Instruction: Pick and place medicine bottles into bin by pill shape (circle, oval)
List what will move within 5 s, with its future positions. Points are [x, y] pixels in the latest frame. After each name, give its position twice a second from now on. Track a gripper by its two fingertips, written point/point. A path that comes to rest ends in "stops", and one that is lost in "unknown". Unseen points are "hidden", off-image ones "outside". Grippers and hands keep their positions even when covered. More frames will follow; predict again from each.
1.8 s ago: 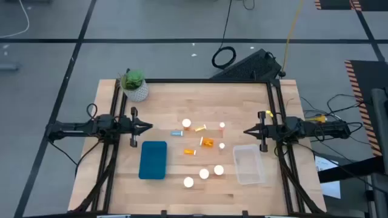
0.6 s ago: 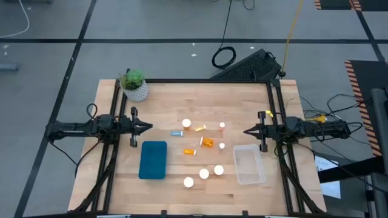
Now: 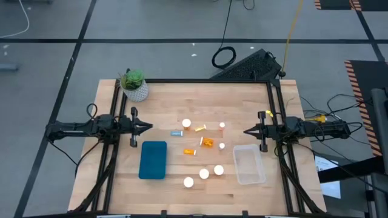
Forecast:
robot's left gripper: [153, 126]/[153, 127] [153, 126]/[153, 127] [153, 126]/[153, 127] [153, 126]/[153, 127] [153, 126]/[153, 127] [153, 126]/[153, 127] [153, 126]/[153, 127] [153, 126]/[153, 127] [147, 124]/[147, 125] [146, 118]/[146, 120] [166, 124]/[166, 125]
robot's right gripper: [243, 133]/[243, 133] [243, 133]/[243, 133] [243, 133]/[243, 133] [243, 133]/[243, 133] [243, 132]/[243, 132] [248, 123]/[248, 123] [243, 118]/[243, 118] [233, 121]/[233, 121] [229, 122]/[229, 122] [227, 124]/[227, 124] [227, 127]/[227, 127]

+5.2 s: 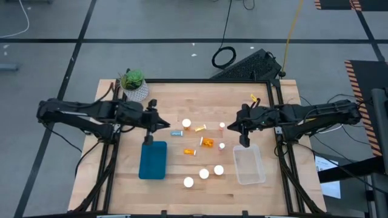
robot's right gripper: [227, 127]/[227, 127] [226, 132]/[227, 129] [218, 134]/[220, 126] [220, 128]/[222, 119] [220, 129]/[221, 121] [221, 127]/[222, 123] [227, 134]/[229, 129] [243, 150]/[244, 146] [251, 153]/[253, 149] [250, 152]/[253, 148] [248, 152]/[251, 148]

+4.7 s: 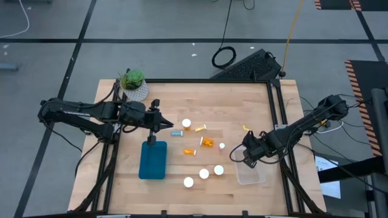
robot's left gripper: [173, 124]/[173, 126] [174, 124]/[173, 126] [174, 124]/[173, 126] [177, 126]/[177, 127] [183, 130]/[183, 132] [182, 133]/[182, 134] stops
robot's right gripper: [249, 153]/[252, 149] [247, 153]/[251, 147] [245, 150]/[249, 144] [233, 144]/[235, 137] [221, 147]/[222, 138] [219, 148]/[220, 139] [220, 148]/[221, 139] [219, 148]/[220, 142] [218, 150]/[218, 145] [224, 162]/[225, 156] [236, 173]/[236, 167]

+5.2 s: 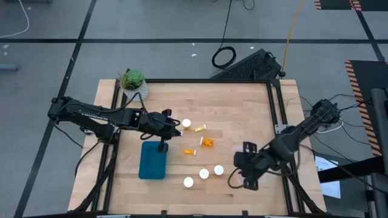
robot's left gripper: [181, 133]/[181, 135] [181, 133]/[181, 135] [185, 132]/[184, 133] [185, 130]/[185, 132] [185, 130]/[185, 132] [185, 131]/[185, 132] [185, 131]/[185, 132] [185, 130]/[185, 132] [185, 130]/[185, 132] [182, 132]/[182, 136] [186, 143]/[184, 150]
robot's right gripper: [239, 173]/[239, 167] [247, 169]/[248, 164] [249, 166]/[250, 161] [250, 164]/[252, 160] [248, 163]/[250, 159] [244, 158]/[246, 153] [246, 159]/[247, 155] [247, 161]/[249, 156] [248, 162]/[250, 154] [243, 154]/[244, 145] [236, 144]/[237, 135]

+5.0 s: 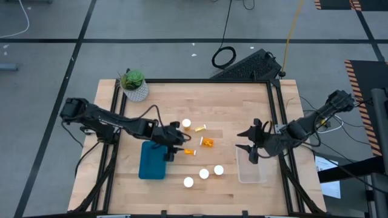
robot's right gripper: [236, 144]/[237, 135] [236, 145]/[237, 136] [235, 145]/[237, 136] [235, 145]/[236, 136] [235, 145]/[236, 136] [229, 140]/[231, 131] [214, 143]/[216, 134] [214, 145]/[216, 136] [214, 145]/[216, 136] [208, 153]/[208, 144] [198, 160]/[197, 151]

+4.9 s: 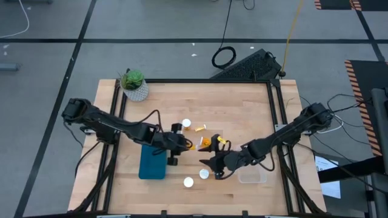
slim orange bottle with white cap: [192, 147] [192, 150] [192, 153] [193, 156] [202, 160] [225, 163] [241, 163] hidden hidden hidden [243, 157]
robot's left gripper: [189, 145]/[188, 150] [190, 149]/[189, 154] [191, 150]/[190, 155] [190, 153]/[189, 159] [188, 150]/[185, 163] [185, 148]/[183, 161] [186, 145]/[184, 158] [186, 145]/[184, 158] [186, 145]/[184, 158] [186, 140]/[186, 152] [178, 124]/[179, 135]
robot's right gripper: [199, 160]/[199, 150] [197, 158]/[196, 149] [196, 157]/[195, 150] [197, 159]/[196, 153] [203, 163]/[203, 157] [229, 167]/[229, 162] [246, 162]/[247, 158] [244, 157]/[245, 153] [242, 158]/[243, 154] [242, 159]/[244, 152] [243, 156]/[245, 149]

